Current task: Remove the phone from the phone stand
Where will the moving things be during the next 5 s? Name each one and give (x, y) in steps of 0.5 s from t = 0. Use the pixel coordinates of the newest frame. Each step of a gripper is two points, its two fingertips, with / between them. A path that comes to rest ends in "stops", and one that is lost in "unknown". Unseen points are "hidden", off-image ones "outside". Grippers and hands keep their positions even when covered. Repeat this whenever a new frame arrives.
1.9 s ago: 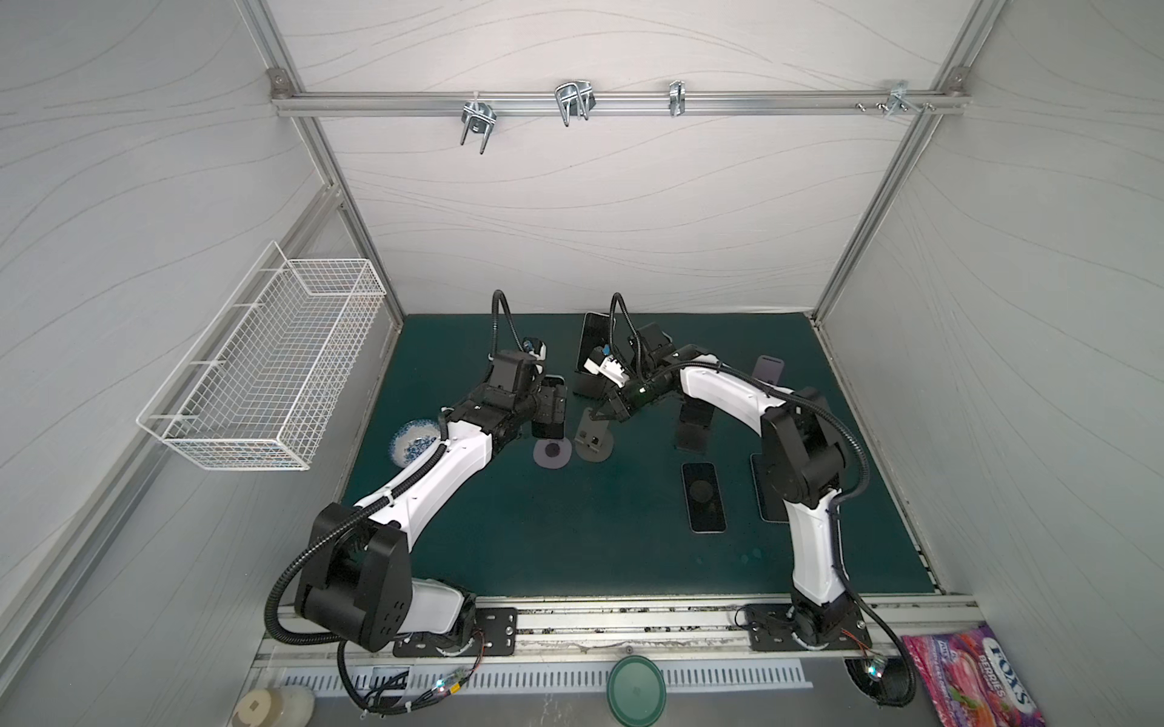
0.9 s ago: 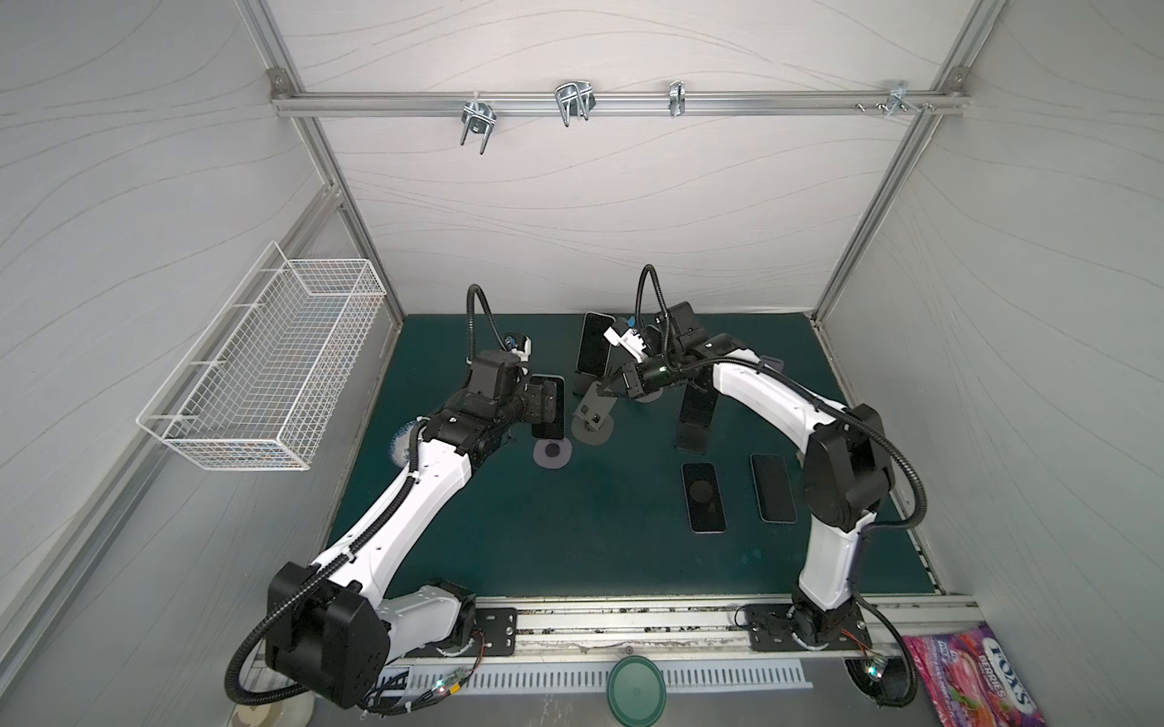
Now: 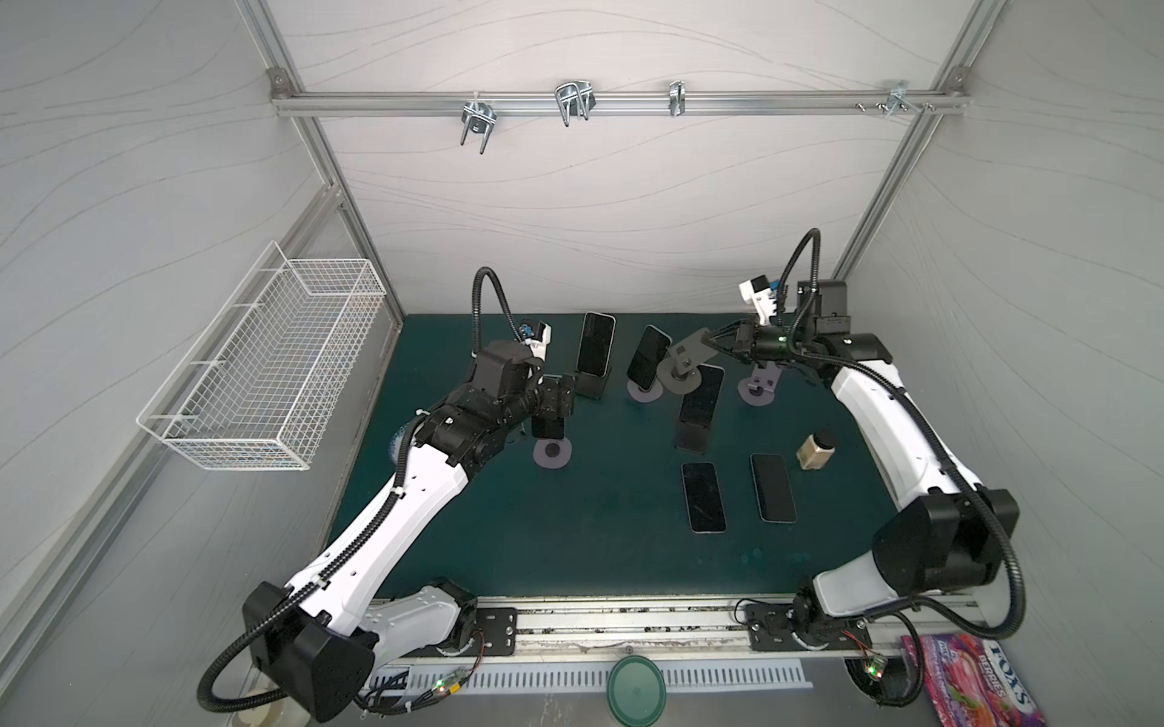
gray phone stand with round base: (686, 362) (766, 376) (775, 394) (765, 407) (762, 413) (761, 414) (762, 411) (760, 412) (755, 415) stops
right gripper: (706, 334)/(709, 345) (791, 355)/(793, 366) (797, 375)/(799, 386) (787, 388)/(789, 398) (782, 393)/(784, 404) (780, 394)/(782, 405) (779, 391)/(781, 402) (777, 391)/(779, 402) (770, 393)/(772, 404) (762, 393)/(765, 404) (759, 390)/(765, 406)

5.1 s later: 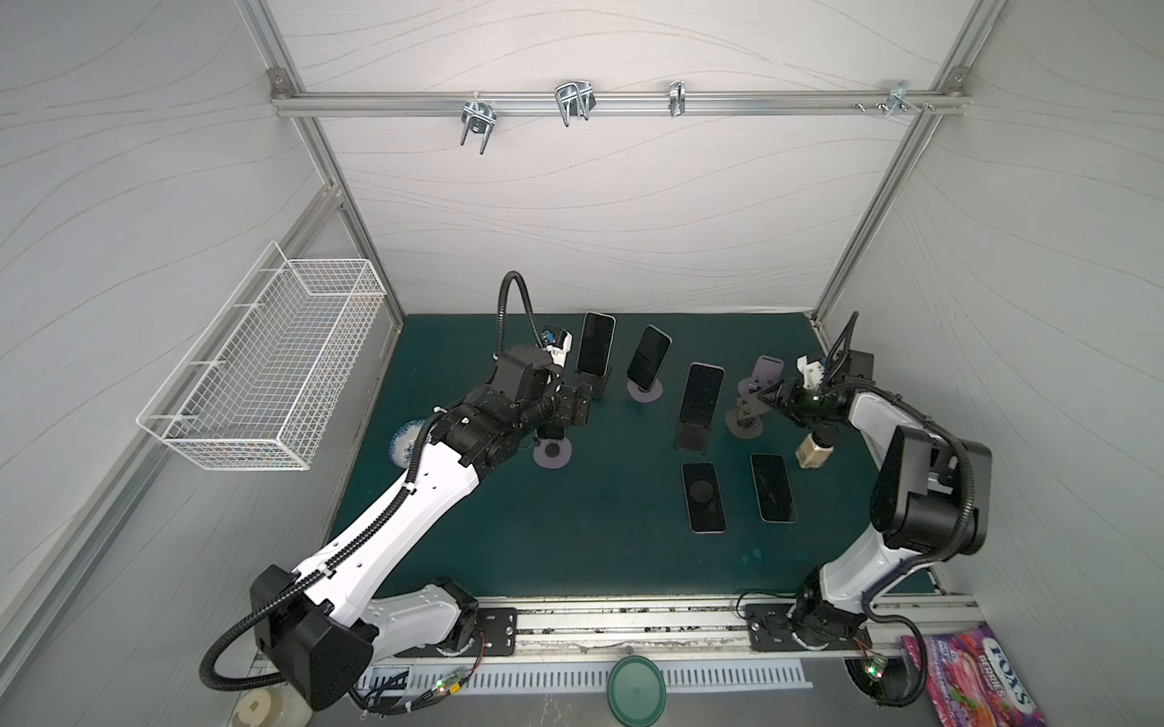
left gripper: (557, 403)/(587, 405) (548, 401)/(579, 402) (540, 399)/(571, 399) (536, 401)/(567, 401) stops
right gripper: (758, 389)/(766, 407) (749, 377)/(757, 398) (740, 365)/(748, 389) (663, 391)/(676, 417) (617, 422)/(635, 446) (607, 427)/(627, 449) (604, 425)/(623, 447) stops

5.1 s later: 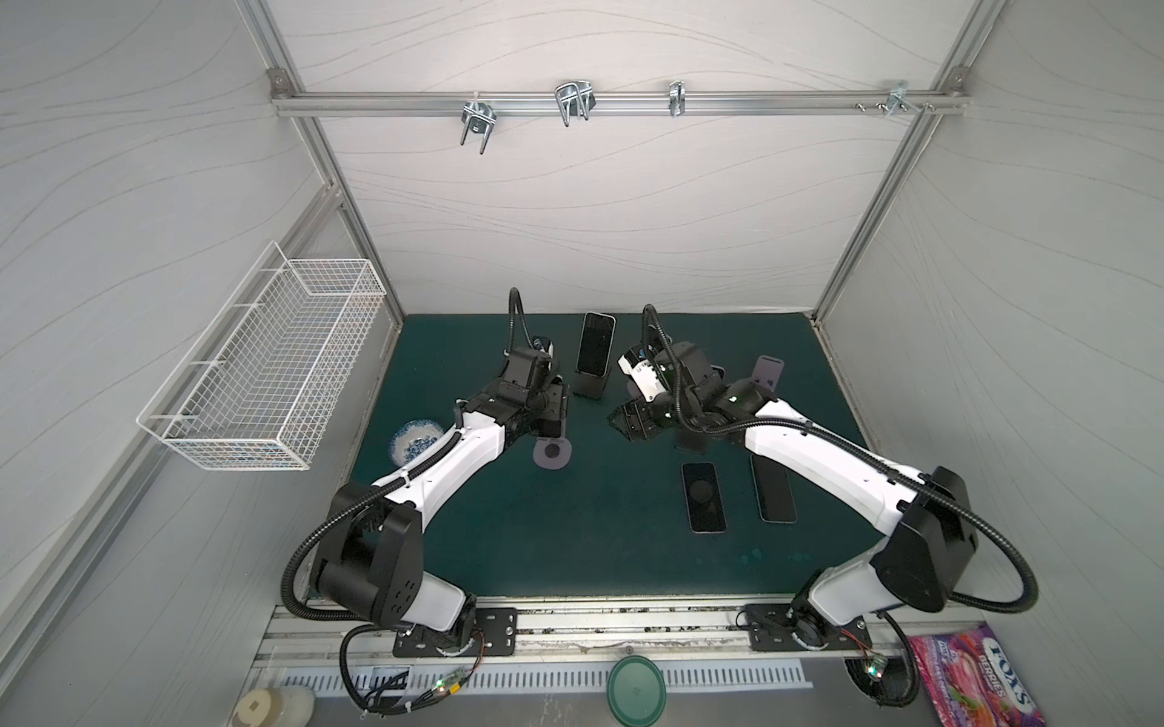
black smartphone: (549, 407) (547, 405) (533, 407) (507, 469) (540, 487) (586, 491) (628, 493) (649, 504) stops
left gripper: (533, 405)/(566, 405) (531, 403)/(564, 403) (518, 407)/(551, 407) (491, 463)/(526, 463) (522, 474)/(557, 474) (567, 474)/(604, 474) (610, 471)/(649, 471) (629, 477)/(671, 477) stops
right gripper: (609, 418)/(628, 438) (609, 418)/(628, 438) (618, 414)/(637, 436) (617, 427)/(637, 451) (635, 421)/(653, 444) (663, 414)/(677, 439) (680, 414)/(691, 442) stops

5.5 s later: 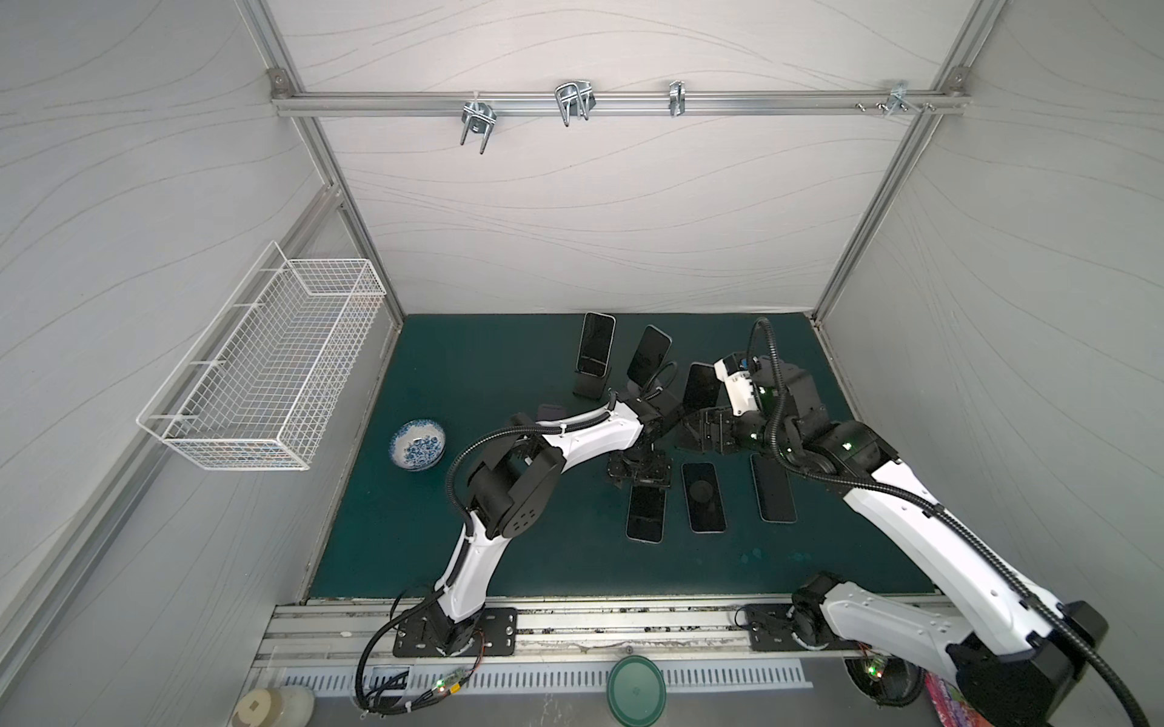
left gripper: (618, 478)/(669, 480) (604, 442)/(649, 443) (590, 405)/(629, 407) (578, 371)/(613, 373) (574, 347)/(609, 349) (577, 336)/(612, 338) stops
right gripper: (686, 420)/(697, 449) (677, 400)/(687, 427) (667, 379)/(677, 406) (654, 358)/(663, 384) (638, 342)/(647, 367) (631, 335)/(640, 358) stops

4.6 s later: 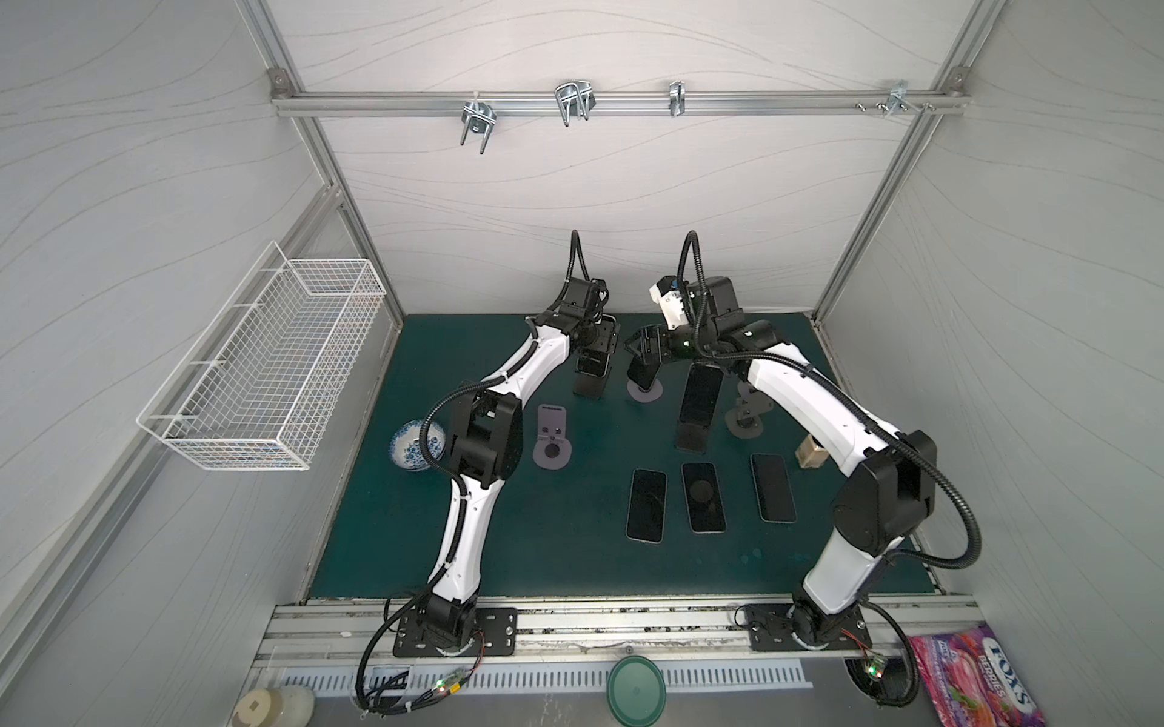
black smartphone with silver edge: (595, 344) (595, 344) (596, 344) (597, 344) (597, 343) (597, 339) (597, 337) (596, 332) (594, 320) (590, 315) (593, 335)
left gripper: (580, 338)/(615, 340) (582, 336)/(615, 338) (582, 336)/(615, 338) (582, 334)/(615, 336) (582, 334)/(615, 336) (582, 330)/(615, 332) (582, 327)/(615, 329) (582, 321)/(615, 323) (580, 309)/(613, 310) (574, 304)/(608, 306) (578, 326)/(613, 328)

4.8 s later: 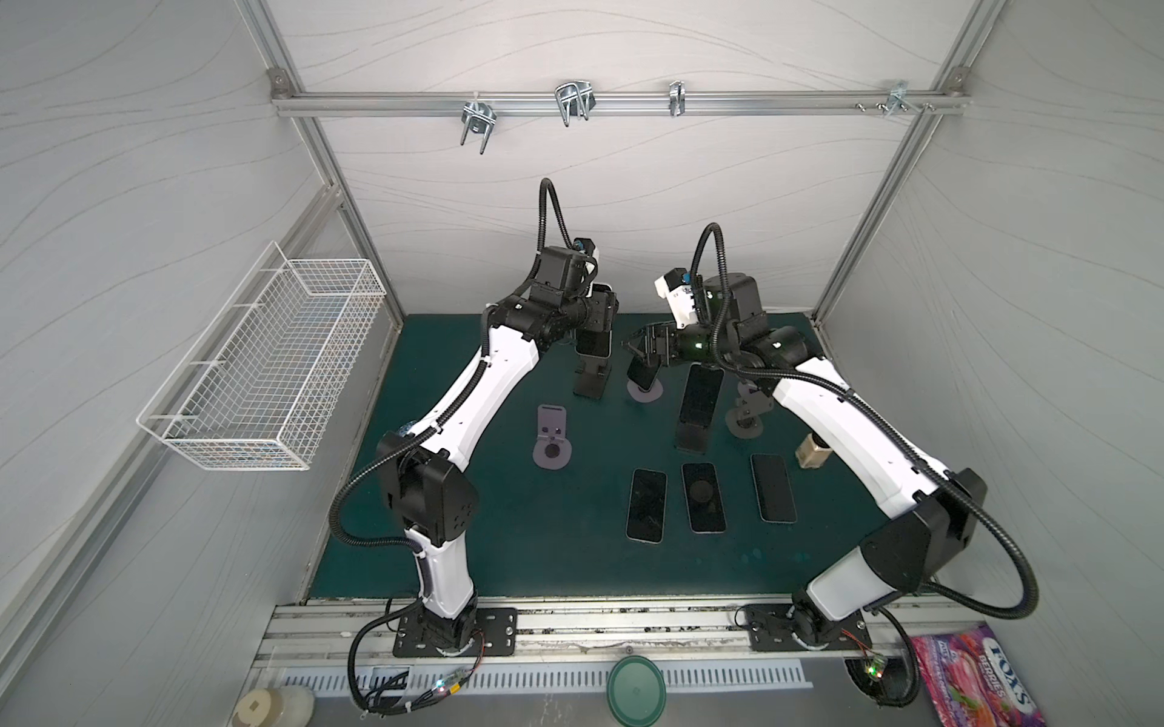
black smartphone with silver edge: (595, 322) (592, 355) (580, 397) (566, 440) (556, 481) (559, 498) (570, 512) (581, 510) (591, 507) stops
left gripper: (580, 311)/(615, 313) (575, 348)/(612, 351) (563, 390)/(600, 394) (549, 432)/(586, 437) (538, 470)/(576, 476) (541, 484)/(579, 489) (553, 495)/(591, 502) (565, 489)/(603, 498) (576, 485)/(615, 494) (585, 481)/(625, 491) (585, 479)/(627, 490)
right gripper: (628, 338)/(637, 363) (634, 367)/(645, 391) (633, 393)/(647, 417) (632, 419)/(648, 443) (634, 436)/(652, 459) (636, 436)/(654, 460) (638, 436)/(656, 460) (640, 435)/(658, 459) (644, 431)/(661, 457) stops

